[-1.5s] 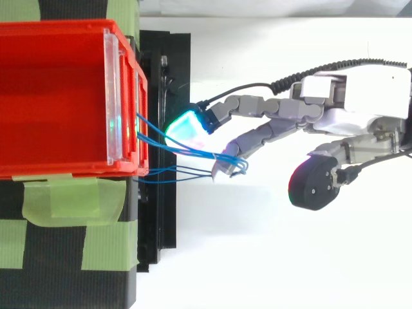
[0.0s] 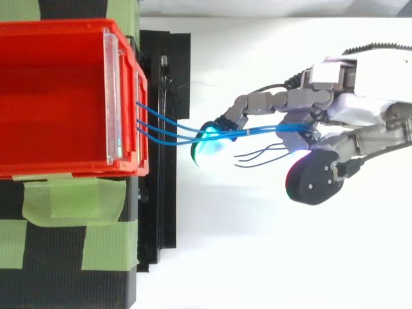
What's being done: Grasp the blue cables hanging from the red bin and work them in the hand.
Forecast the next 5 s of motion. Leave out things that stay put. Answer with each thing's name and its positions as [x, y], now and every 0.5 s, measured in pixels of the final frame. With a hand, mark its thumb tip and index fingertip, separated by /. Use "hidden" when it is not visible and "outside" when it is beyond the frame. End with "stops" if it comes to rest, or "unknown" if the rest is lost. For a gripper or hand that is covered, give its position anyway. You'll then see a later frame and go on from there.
blue cable bundle: [237, 134] [234, 127] [231, 120] [228, 110] [224, 88] [221, 76] [219, 74] [222, 59] [227, 49] [232, 32] [234, 23]
robot hand: [288, 187]/[196, 162] [275, 172]/[201, 159] [263, 157]/[206, 156] [249, 138]/[208, 148] [229, 103]/[201, 120] [217, 87]/[198, 106] [214, 93]/[200, 109] [213, 75]/[202, 92] [216, 66]/[208, 82] [220, 36]/[216, 55] [216, 14]/[217, 34]

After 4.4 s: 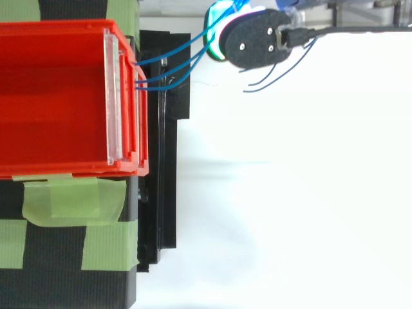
blue cable bundle: [232, 35] [233, 23] [234, 27] [230, 33] [230, 37] [232, 36] [233, 31] [235, 25] [241, 19] [245, 15] [234, 8]
robot hand: [220, 43]/[215, 61] [218, 14]/[217, 35] [208, 17]/[215, 36] [201, 30]/[210, 48] [199, 41]/[209, 54] [203, 37]/[210, 48] [212, 24]/[212, 34] [220, 10]/[215, 20] [238, 3]/[228, 7] [254, 0]/[241, 0] outside

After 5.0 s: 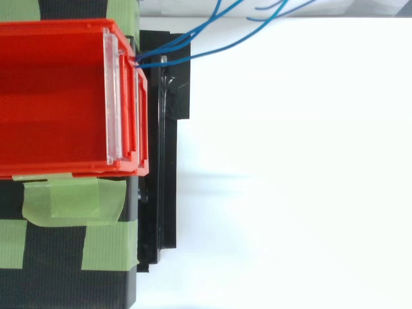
blue cable bundle: [234, 8] [229, 8] [242, 12] [256, 16] [265, 21] [256, 14] [234, 8] [235, 9] [235, 10] [243, 13] [265, 17]

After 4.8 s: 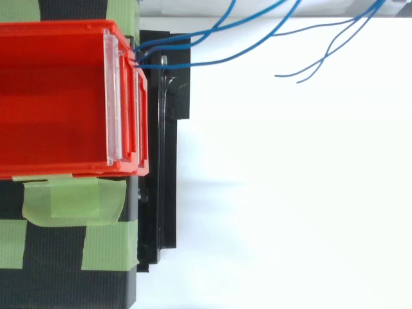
blue cable bundle: [265, 19] [264, 13] [251, 4] [235, 4] [219, 5] [211, 5] [215, 5] [219, 5] [226, 5] [244, 6] [285, 12]

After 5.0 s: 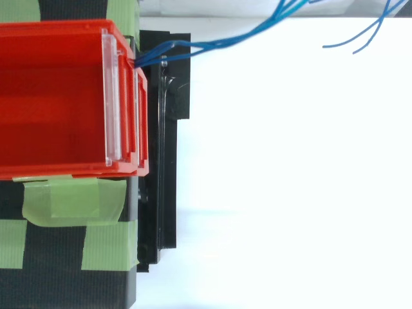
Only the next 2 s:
blue cable bundle: [285, 12] [299, 97] [298, 110] [297, 124] [296, 132]
robot hand: outside [315, 82]/[305, 104] [307, 106]/[295, 124] [299, 129]/[284, 143] [294, 143]/[278, 154]

